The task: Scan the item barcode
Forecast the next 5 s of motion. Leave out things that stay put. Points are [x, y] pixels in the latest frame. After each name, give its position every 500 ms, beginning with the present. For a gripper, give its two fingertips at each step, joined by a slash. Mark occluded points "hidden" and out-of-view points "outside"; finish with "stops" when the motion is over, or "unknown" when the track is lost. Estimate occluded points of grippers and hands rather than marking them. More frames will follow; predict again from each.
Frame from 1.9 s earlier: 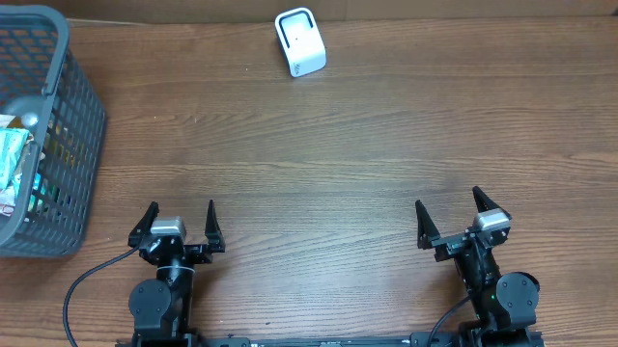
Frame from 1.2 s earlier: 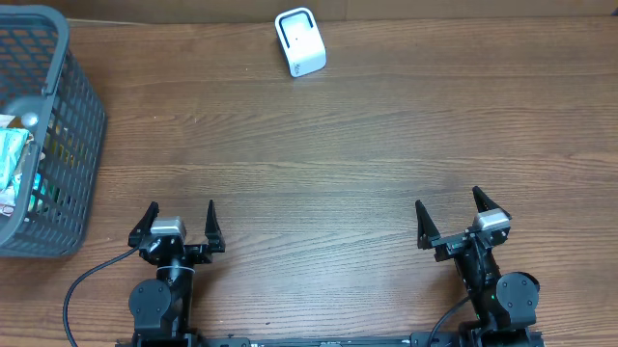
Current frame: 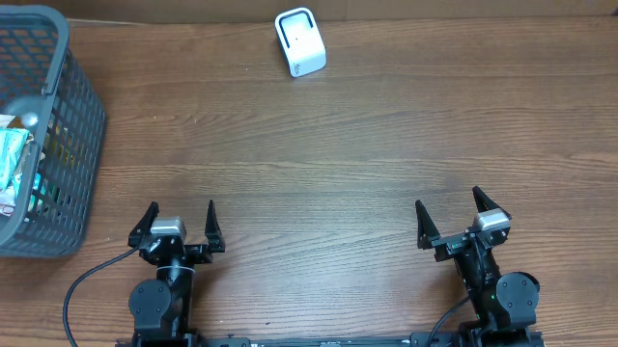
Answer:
robot's left gripper: [158, 205]/[210, 202] [158, 205]/[210, 202] [158, 205]/[210, 202] [158, 205]/[210, 202] [158, 205]/[210, 202] [158, 205]/[210, 202] [157, 199]/[210, 198] [159, 184]/[221, 201] [97, 228]/[189, 255] [58, 148]/[161, 179] [149, 64]/[210, 72]

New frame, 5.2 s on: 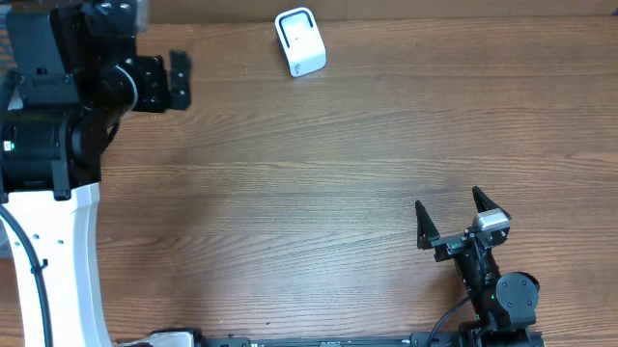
small jar with green lid: hidden [39, 204] [39, 204] [39, 204] [39, 204] [39, 204] [19, 195] hidden [172, 17] [221, 66] [283, 127]
robot's left gripper: [119, 63]/[185, 64] outside/[37, 84] outside outside/[29, 153] [26, 209]/[67, 178] [36, 209]/[69, 184] [34, 202]/[60, 181] outside [99, 36]/[137, 25] [260, 90]/[296, 97] [298, 141]/[329, 142]

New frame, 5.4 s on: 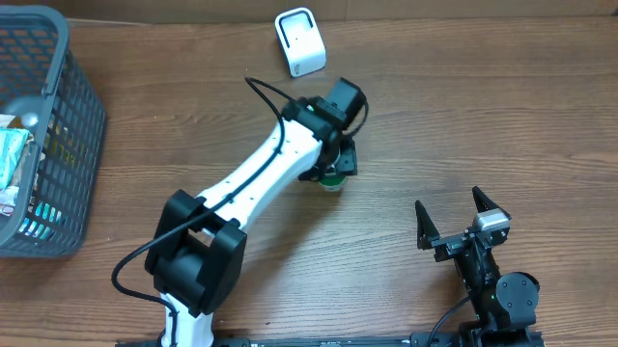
small jar with green lid: [332, 176] [339, 181] [336, 185] [336, 185] [336, 188] [334, 188] [331, 187] [330, 187] [333, 189] [337, 190] [338, 189]
robot's left gripper: [316, 171]/[345, 167] [326, 179]/[355, 172] [321, 187]/[350, 179] [320, 187]/[351, 179] [314, 186]/[357, 178] [313, 156]/[351, 178] [315, 163]/[350, 190] [318, 166]/[352, 191] [321, 171]/[346, 190] [328, 177]/[351, 193] [326, 180]/[354, 183]

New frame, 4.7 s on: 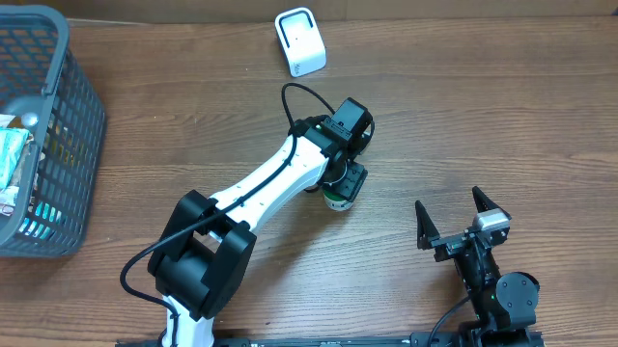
robot's left gripper: [327, 179]/[353, 190] [325, 180]/[353, 182] [322, 178]/[351, 181] [313, 177]/[353, 180] [304, 142]/[353, 145] [166, 97]/[223, 82] [50, 117]/[102, 83] outside outside/[44, 108] [24, 137]/[53, 119] [28, 136]/[54, 120]

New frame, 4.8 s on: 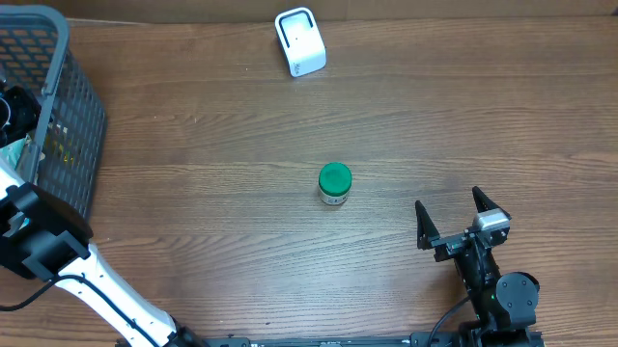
yellow bottle with silver cap: [50, 141] [50, 141] [50, 141] [42, 129] [9, 45] [170, 36] [341, 94] [390, 142] [391, 157] [388, 163] [387, 166]
robot's left gripper: [28, 134]/[52, 120] [30, 137]/[54, 122] [38, 140]/[57, 128] [37, 135]/[50, 125] outside [152, 35]/[172, 31] [346, 86]/[361, 86] [388, 138]/[404, 139] [383, 150]/[401, 150] [382, 155]/[400, 154] [371, 159]/[406, 160]

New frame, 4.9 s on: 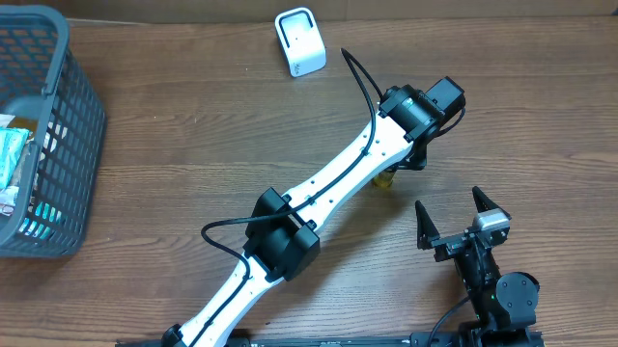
robot's left gripper: [374, 160]/[403, 160] [361, 149]/[409, 148] [344, 105]/[397, 106] [235, 72]/[291, 58] [44, 100]/[88, 49] outside outside outside outside/[27, 163] [13, 221]/[48, 183] [23, 237]/[59, 201]

